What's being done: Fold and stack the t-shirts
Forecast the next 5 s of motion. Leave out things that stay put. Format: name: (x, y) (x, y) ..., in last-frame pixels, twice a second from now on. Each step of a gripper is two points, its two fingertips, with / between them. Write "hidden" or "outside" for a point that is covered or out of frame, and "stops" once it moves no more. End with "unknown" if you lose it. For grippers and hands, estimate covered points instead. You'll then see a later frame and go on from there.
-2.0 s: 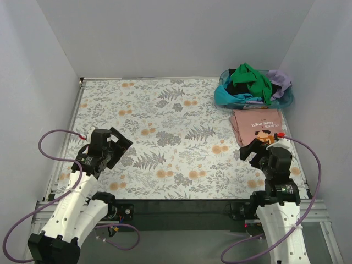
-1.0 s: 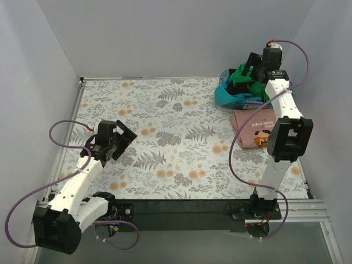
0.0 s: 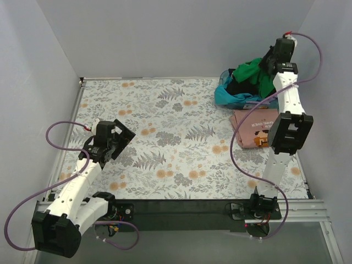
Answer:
green t-shirt: (256, 76) (235, 58) (166, 122) (169, 144) (169, 144) (166, 144) (167, 140) (177, 137) (184, 149) (184, 151) (179, 150)
robot's left gripper: (122, 149)/(134, 134) (122, 140)/(134, 125) (110, 145)/(121, 128) (122, 165)/(134, 149) (123, 164)/(134, 149) (130, 150)/(130, 149) (124, 126)/(125, 125) (96, 106)/(97, 105) (128, 134)/(129, 133) (132, 148)/(133, 147) (132, 148)/(133, 147)
robot's right gripper: (261, 63)/(261, 63) (228, 13)/(228, 13) (195, 111)/(203, 108) (199, 145)/(216, 142) (189, 158)/(205, 155) (191, 155)/(192, 155) (197, 136)/(197, 136) (225, 116)/(225, 116) (204, 129)/(204, 129) (190, 140)/(204, 136) (189, 173)/(201, 168)

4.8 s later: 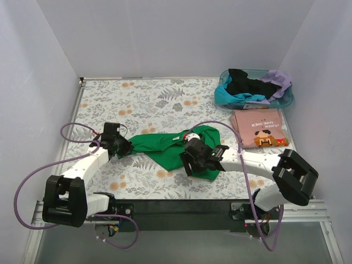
green t-shirt: (181, 150) (176, 149) (173, 130) (175, 125) (170, 122) (157, 114) (158, 108) (158, 107) (160, 108) (161, 108) (170, 112)
robot's left gripper: (132, 148)/(133, 147) (132, 149)/(133, 148) (107, 104)/(108, 102) (90, 104)/(91, 102) (85, 91)/(86, 89) (106, 71)/(106, 70) (109, 85)/(120, 71) (130, 132)/(144, 119) (140, 147)/(153, 138) (148, 141)/(149, 141) (136, 123)/(137, 122)
robot's right gripper: (186, 171)/(199, 165) (202, 170)/(202, 170) (243, 109)/(243, 109) (273, 97)/(273, 97) (256, 97)/(256, 97) (224, 103)/(224, 103) (216, 94)/(216, 94) (217, 108)/(217, 108) (218, 123)/(218, 123) (219, 124)/(219, 124) (225, 118)/(225, 118)

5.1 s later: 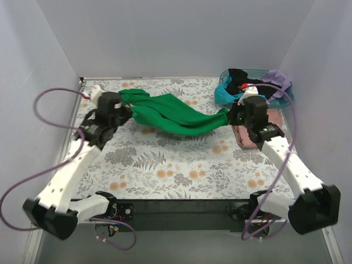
green t-shirt: (172, 113) (141, 133) (154, 142) (163, 153) (162, 150) (162, 150) (162, 143) (158, 129) stops
robot's left gripper: (129, 110)/(130, 109) (11, 83)/(11, 82) (37, 63)/(38, 62) (105, 85)/(119, 74) (106, 101)/(122, 89) (118, 124)/(132, 114) (119, 115)/(133, 105) (120, 99)/(134, 91) (119, 97)/(134, 89) (105, 133)/(119, 117) (122, 175)/(133, 157)
robot's right gripper: (228, 114)/(228, 114) (270, 89)/(270, 89) (260, 86)/(260, 86) (207, 104)/(223, 104) (202, 109)/(218, 108) (197, 124)/(212, 122) (198, 112)/(213, 111) (194, 96)/(208, 96) (195, 97)/(208, 95) (189, 110)/(204, 105) (206, 146)/(223, 146)

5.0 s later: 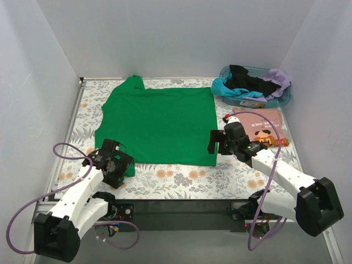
green t-shirt: (157, 127) (157, 127) (157, 127) (157, 127) (157, 125) (159, 119) (160, 115) (160, 114) (160, 113) (160, 113) (159, 119)
robot's left gripper: (123, 182)/(133, 164) (120, 181)/(128, 166) (119, 176)/(120, 175) (118, 173)/(119, 172) (117, 163)/(118, 162) (116, 142)/(117, 141) (120, 124)/(121, 123) (114, 117)/(127, 107) (112, 118)/(126, 106) (110, 130)/(122, 117) (109, 144)/(119, 129)
robot's right gripper: (208, 148)/(225, 148) (211, 157)/(228, 157) (208, 165)/(225, 164) (206, 164)/(214, 163) (213, 164)/(213, 164) (210, 150)/(210, 150) (212, 134)/(212, 134) (210, 125)/(212, 125) (201, 127)/(218, 126) (196, 136)/(211, 134) (199, 146)/(215, 144)

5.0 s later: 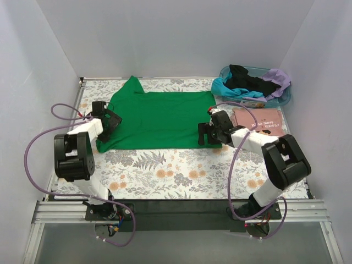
green t-shirt: (159, 119) (161, 143) stops
robot's left gripper: (109, 139)/(119, 124) (108, 167)/(116, 149) (110, 164)/(117, 150) (114, 156)/(115, 155) (112, 153)/(113, 152) (113, 151)/(114, 150) (108, 153)/(117, 140) (120, 136)/(133, 122) (137, 150)/(144, 146) (142, 150)/(142, 149) (145, 148)/(146, 148)
robot's right gripper: (199, 142)/(214, 141) (207, 163)/(223, 162) (208, 165)/(224, 163) (209, 164)/(226, 162) (209, 164)/(225, 162) (209, 163)/(225, 161) (209, 162)/(225, 160) (209, 161)/(226, 159) (211, 162)/(228, 161) stops

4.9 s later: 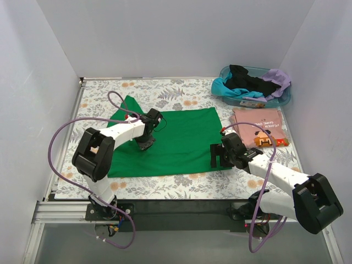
green t-shirt: (161, 143) (161, 143) (161, 143) (161, 143) (161, 143) (162, 143) (163, 144) (163, 144) (164, 146) (165, 149) (166, 151)
robot's left gripper: (144, 149)/(145, 149) (141, 146)/(154, 139) (129, 112)/(145, 101) (127, 102)/(138, 96) (135, 98)/(136, 97) (132, 104)/(132, 103) (129, 106)/(130, 106) (128, 108)/(129, 108) (124, 110)/(125, 109) (122, 125)/(123, 125) (119, 135)/(119, 134)
robot's right gripper: (211, 163)/(229, 162) (211, 163)/(229, 161) (208, 140)/(226, 140) (211, 127)/(228, 128) (211, 125)/(228, 126) (207, 104)/(221, 106) (208, 107)/(215, 108) (212, 107)/(212, 107) (212, 108)/(212, 108) (218, 116)/(218, 116) (219, 117)/(219, 117)

